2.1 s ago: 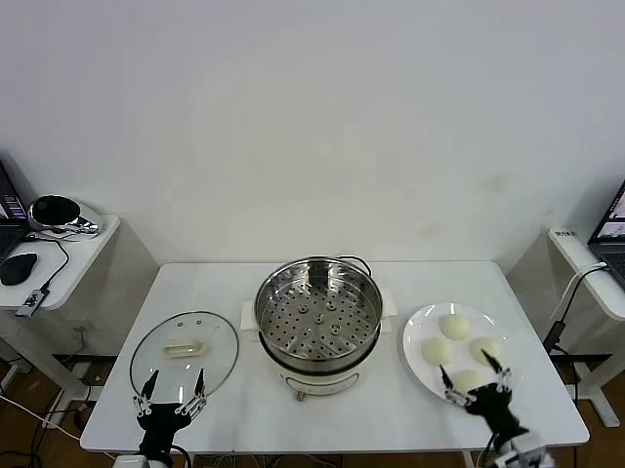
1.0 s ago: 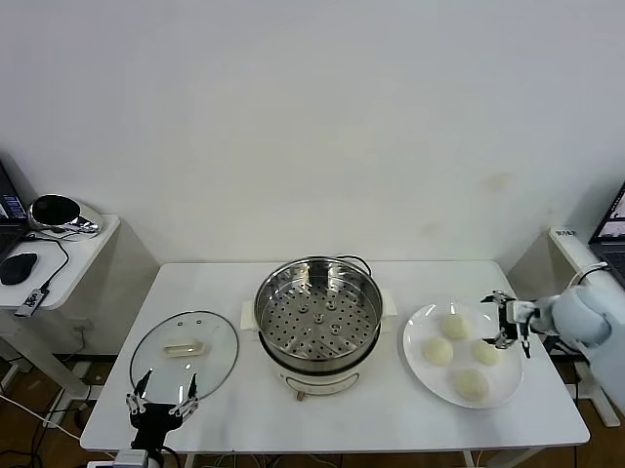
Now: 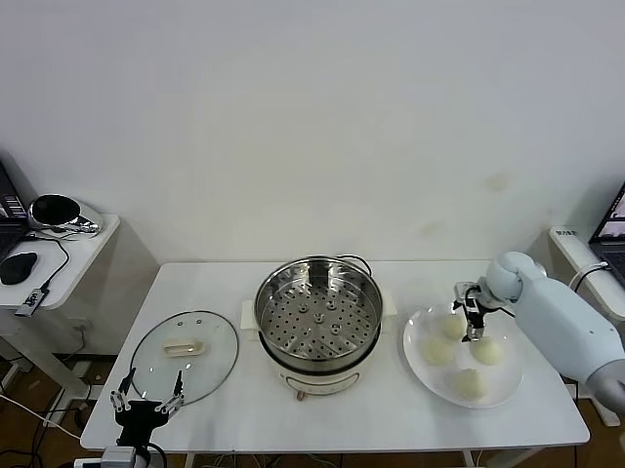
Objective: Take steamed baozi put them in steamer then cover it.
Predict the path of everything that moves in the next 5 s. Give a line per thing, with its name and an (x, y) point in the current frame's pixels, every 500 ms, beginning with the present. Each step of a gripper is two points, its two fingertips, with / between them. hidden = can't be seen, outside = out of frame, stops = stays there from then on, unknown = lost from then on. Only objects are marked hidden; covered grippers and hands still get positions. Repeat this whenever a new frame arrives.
white baozi: (455, 327) (455, 326) (453, 315) (433, 270) (367, 253) (322, 272) (317, 284) (314, 287) stops
robot's left gripper: (136, 369)/(181, 372) (136, 368)/(181, 371) (135, 366)/(180, 370) (138, 362)/(183, 366) (128, 362)/(175, 365) (122, 362)/(169, 363) (122, 361)/(169, 362) (120, 362)/(168, 363) (122, 356)/(170, 357) stops
robot's right gripper: (457, 312)/(464, 342) (455, 316)/(460, 339) (456, 302)/(462, 324) (418, 246)/(426, 271) (338, 250)/(356, 271) (308, 274)/(332, 287) (308, 286)/(333, 293) (299, 284)/(333, 292) (342, 258)/(371, 284) (429, 271)/(443, 308) (451, 312)/(460, 348)

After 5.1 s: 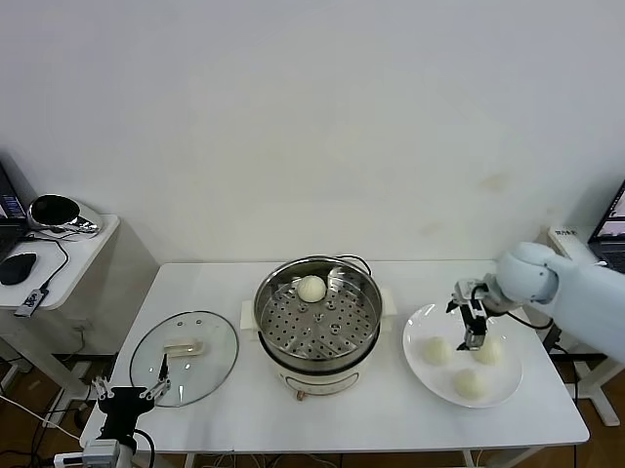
white baozi: (437, 351) (437, 351) (438, 351) (438, 350) (427, 307) (368, 276) (306, 289) (286, 308) (284, 315) stops
robot's right gripper: (453, 320)/(461, 355) (443, 333)/(451, 366) (435, 338)/(444, 369) (438, 338)/(446, 362) (431, 284)/(437, 311) (354, 260)/(357, 288) (301, 282)/(302, 309) (287, 299)/(288, 326) (301, 282)/(305, 317) (390, 277)/(402, 313) (463, 316)/(478, 354)

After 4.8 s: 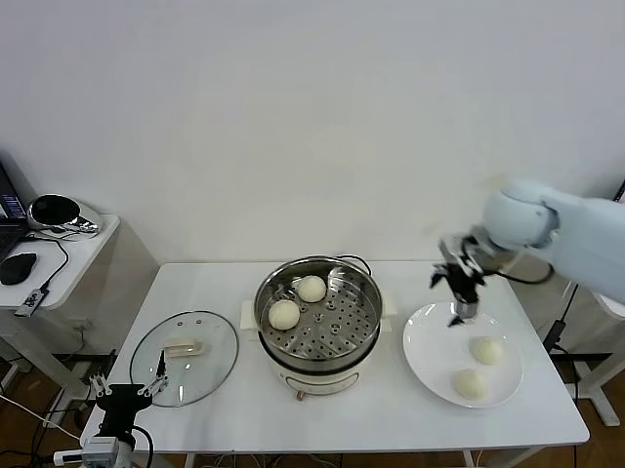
white baozi: (471, 384) (471, 384) (471, 384) (471, 384) (470, 372) (467, 340) (413, 272) (335, 291) (315, 323) (319, 336) (319, 339)
robot's right gripper: (443, 296)/(458, 333) (478, 344)/(493, 382) (478, 365)/(492, 403) (475, 372)/(485, 402) (476, 373)/(483, 396) (470, 326)/(477, 348) (412, 260)/(422, 283) (330, 282)/(349, 300) (309, 315)/(332, 327) (312, 329)/(337, 339) (307, 324)/(344, 337)

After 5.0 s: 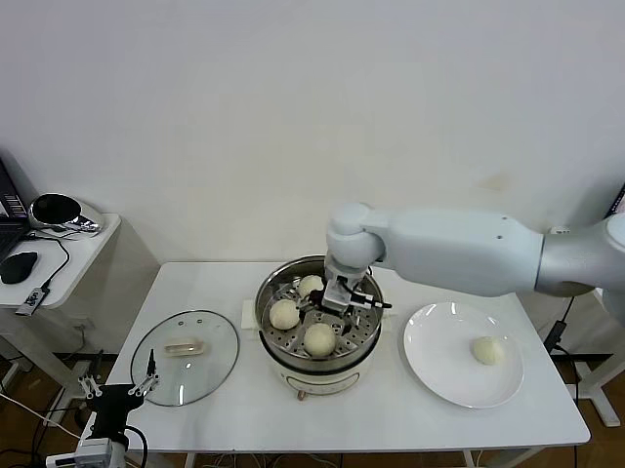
white baozi: (486, 350) (486, 350) (486, 350) (486, 350) (486, 350) (486, 350) (487, 343) (465, 304) (387, 272) (346, 291) (343, 305)
robot's left gripper: (103, 351)/(153, 351) (104, 345)/(154, 345) (114, 343)/(162, 345) (114, 346)/(162, 348) (109, 348)/(158, 349) (107, 348)/(156, 350) (105, 348)/(154, 349) (113, 346)/(161, 348) (120, 348)/(167, 350) (112, 350)/(160, 352) (112, 350)/(160, 352)
robot's right gripper: (307, 324)/(344, 337) (353, 281)/(386, 306) (451, 277)/(468, 313) (498, 316)/(508, 353) (504, 332)/(512, 366) (490, 338)/(496, 368) (493, 340)/(497, 364) (474, 292)/(478, 318) (389, 259)/(390, 287) (354, 281)/(354, 308) (349, 297)/(349, 323)

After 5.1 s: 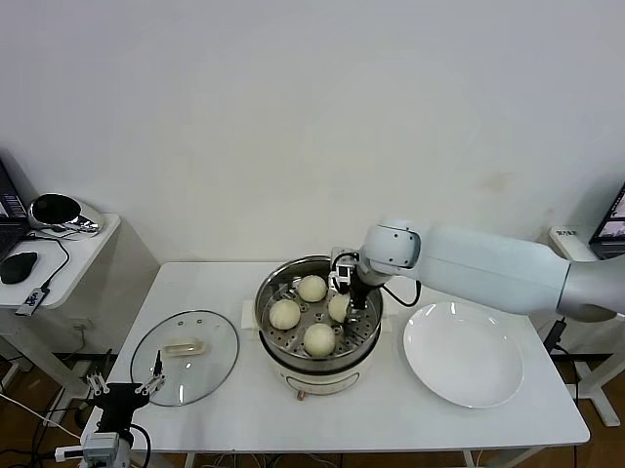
glass lid with cream handle: (185, 358) (185, 358) (185, 358) (185, 358) (185, 358) (185, 358) (185, 358) (185, 358) (181, 357) (171, 355) (149, 334)
robot's left gripper: (112, 350)/(160, 351) (112, 349)/(160, 351) (113, 347)/(162, 348) (116, 344)/(165, 343) (106, 341)/(148, 353) (152, 339)/(166, 361) (175, 330)/(181, 353) (181, 318)/(185, 340) (183, 318)/(186, 333) (176, 325)/(177, 327) (139, 311)/(140, 313)
robot's right gripper: (349, 296)/(348, 323) (352, 276)/(350, 311) (360, 244)/(346, 280) (401, 236)/(368, 262) (520, 301)/(477, 304) (584, 337)/(535, 328) (605, 353)/(554, 340) (609, 360)/(557, 347) (601, 361)/(551, 348) (600, 361)/(549, 349) (589, 360)/(539, 350)

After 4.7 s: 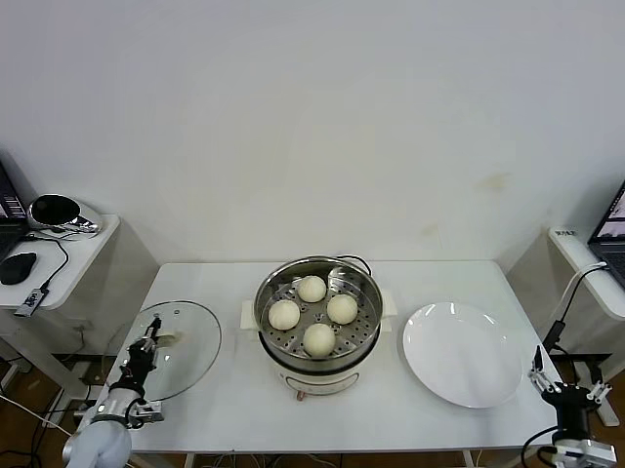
glass lid with cream handle: (162, 351) (140, 323) (217, 305) (277, 299) (302, 302) (318, 305) stops
robot's left gripper: (167, 320)/(167, 322) (129, 295)/(131, 297) (198, 270)/(200, 273) (266, 261)/(267, 264) (304, 262)/(305, 265) (320, 268)/(320, 270) (322, 269)/(322, 272) (322, 271)/(322, 275) (313, 269)/(318, 290) (245, 296)/(282, 320) (180, 367)/(227, 372)
robot's right gripper: (598, 361)/(548, 349) (579, 361)/(530, 352) (552, 360)/(504, 355) (531, 363)/(486, 360) (522, 365)/(478, 363) (519, 367)/(476, 366) (518, 368)/(474, 367) (516, 369)/(472, 368) (516, 369)/(473, 368) (507, 369)/(464, 370) (470, 379)/(430, 386)

